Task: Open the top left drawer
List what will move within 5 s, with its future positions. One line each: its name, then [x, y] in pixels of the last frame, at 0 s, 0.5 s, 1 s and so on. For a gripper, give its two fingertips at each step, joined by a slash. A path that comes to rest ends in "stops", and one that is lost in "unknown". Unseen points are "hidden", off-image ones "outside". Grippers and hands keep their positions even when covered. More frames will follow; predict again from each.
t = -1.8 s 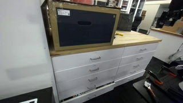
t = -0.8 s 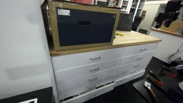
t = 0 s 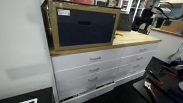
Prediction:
gripper: [144, 30]/[137, 30] [134, 31]/[127, 32] [128, 35]/[122, 36] [126, 40]/[120, 42] [126, 45]/[118, 48] [124, 49]/[115, 52] [123, 53]/[114, 55] [116, 55]/[107, 55] [113, 56]/[103, 56] [110, 57]/[101, 56] [107, 59]/[98, 59]

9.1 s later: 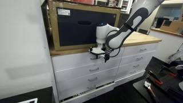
gripper: [105, 62]/[97, 58] [105, 61]/[98, 58] [105, 61]/[99, 56] [103, 63]/[97, 58] [101, 64]/[95, 58] [100, 64]/[94, 58] [99, 65]/[94, 59] [98, 66]/[94, 60] [98, 67]/[94, 60] [99, 67]/[94, 60] [100, 68]/[94, 61]

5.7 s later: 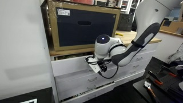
white drawer with metal handle: [89, 61] [91, 64] [92, 65] stops
gripper: [102, 71]/[95, 64] [105, 75]/[99, 67] [109, 77]/[100, 69] [105, 68]/[96, 60] [104, 63]/[95, 55] [98, 52]/[91, 44] [94, 44]/[86, 36] [93, 48]/[83, 40] [98, 55]/[86, 47] [102, 57]/[91, 50] [110, 56]/[100, 49]

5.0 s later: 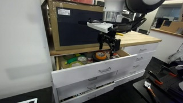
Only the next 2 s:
gripper: [110, 56]/[100, 49] [120, 54]/[111, 48] [128, 50]/[122, 45] [132, 45]/[129, 41] [138, 42]/[137, 40]

